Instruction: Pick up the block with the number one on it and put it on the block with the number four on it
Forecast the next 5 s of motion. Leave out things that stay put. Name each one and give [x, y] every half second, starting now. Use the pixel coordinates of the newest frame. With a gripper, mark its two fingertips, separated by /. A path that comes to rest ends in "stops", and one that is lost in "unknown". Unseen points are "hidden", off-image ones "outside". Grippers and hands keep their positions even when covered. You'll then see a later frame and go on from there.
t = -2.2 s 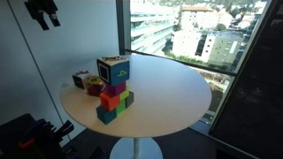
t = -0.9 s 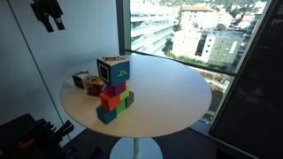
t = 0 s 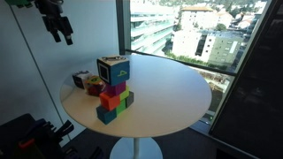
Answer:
gripper: [70, 45]/[59, 43] [74, 54]/[63, 50] [78, 56]/[67, 53] [79, 55]/[68, 52] [79, 58]/[68, 54] [79, 65]/[68, 62] [81, 68]/[70, 65] [82, 70]/[71, 68] [83, 73]/[73, 70] [83, 76]/[73, 73] [83, 77]/[73, 74]

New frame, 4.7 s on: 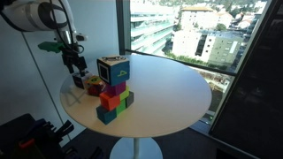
black and white soft block with green triangle: [82, 79] [82, 80] [83, 80] [84, 79] [87, 75] [87, 70] [87, 65] [88, 62] [89, 61] stops
gripper: [83, 76]/[73, 74] [84, 77]/[73, 74] [85, 78]/[75, 75] [86, 80]/[79, 78] [86, 75]/[83, 74] [85, 69]/[83, 68] [85, 64]/[83, 64] [85, 61]/[83, 61] [87, 59]/[85, 58] stops

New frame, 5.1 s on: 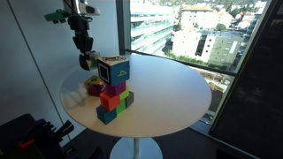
black and white soft block with green triangle: [89, 61] [94, 55] [99, 45] [99, 35] [99, 29] [103, 26] [106, 25] [107, 26] [107, 27] stops
gripper: [87, 60]/[85, 59] [92, 54]/[90, 53] [96, 44]/[94, 43] [96, 34]/[94, 34] [95, 26]/[93, 26] [98, 24]/[96, 24] [101, 23]/[99, 23] [102, 23]/[100, 23] [103, 24]/[100, 24] stops

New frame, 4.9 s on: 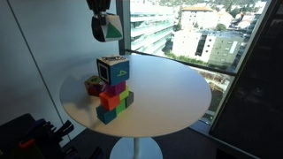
black and white soft block with green triangle: [107, 28] [109, 29] [110, 31] [109, 34] [111, 39] [111, 41] [112, 42] [113, 43] stops
gripper: [102, 26]/[100, 25] [104, 26]/[102, 26] [106, 28]/[104, 27] [105, 31]/[102, 31] [106, 36]/[103, 36] [106, 38]/[103, 38] [109, 38]/[106, 37] [109, 39]/[106, 38] [110, 41]/[107, 41] stops

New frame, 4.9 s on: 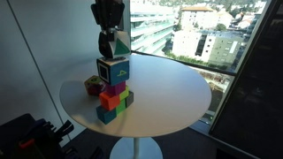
gripper: [110, 42]/[107, 41] [109, 44]/[106, 43] [112, 44]/[104, 42] [116, 41]/[101, 37] [115, 40]/[101, 36] [114, 35]/[100, 31] [117, 26]/[102, 23] [118, 15]/[103, 14] [112, 11]/[97, 10] [103, 7]/[88, 7] [94, 2]/[77, 2]

